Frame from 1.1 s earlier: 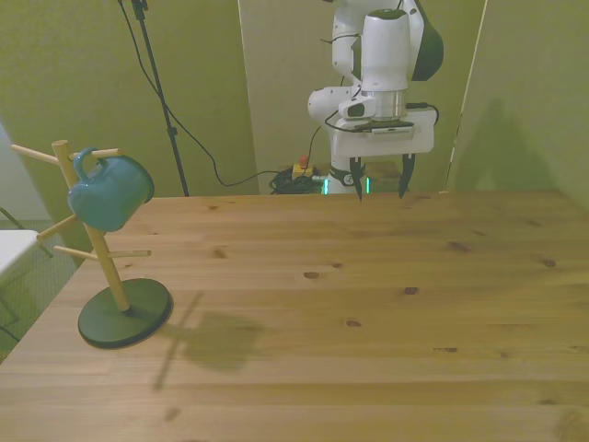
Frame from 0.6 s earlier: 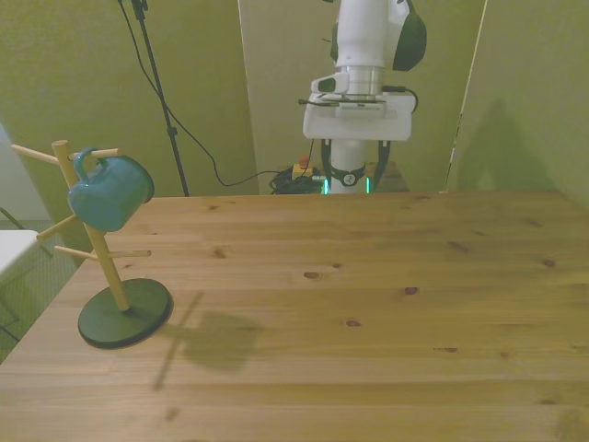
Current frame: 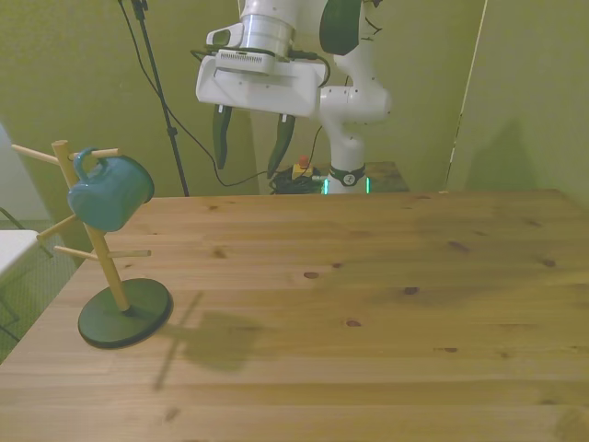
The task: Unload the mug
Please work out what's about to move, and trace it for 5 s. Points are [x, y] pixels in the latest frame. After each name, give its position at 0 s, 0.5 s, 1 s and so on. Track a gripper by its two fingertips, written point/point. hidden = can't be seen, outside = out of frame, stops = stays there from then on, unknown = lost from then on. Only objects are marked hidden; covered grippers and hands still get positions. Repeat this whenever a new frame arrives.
blue mug: [110, 191] [110, 191] [110, 191] [110, 191] [110, 191] [110, 191] [109, 191] [124, 182] [150, 165] [206, 175] [303, 230]
gripper: [224, 167]/[268, 175] [191, 166]/[234, 177] [143, 172]/[180, 187] [118, 198]/[152, 214] [110, 206]/[145, 223] [120, 210]/[141, 221] [131, 212]/[139, 215] [150, 199]/[150, 199] [179, 175]/[179, 175] [223, 179]/[223, 179] [342, 240]/[342, 240]

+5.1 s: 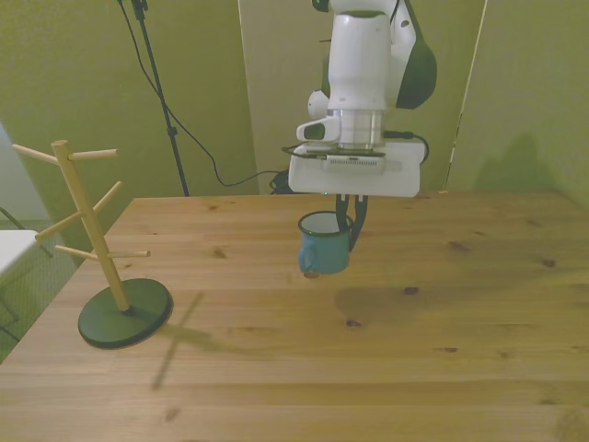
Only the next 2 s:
blue mug: [324, 243] [329, 265] [323, 269] stops
gripper: [350, 246]/[350, 246] [353, 268]/[353, 268] [346, 273]/[346, 273] [346, 274]/[346, 274] [341, 271]/[348, 272]

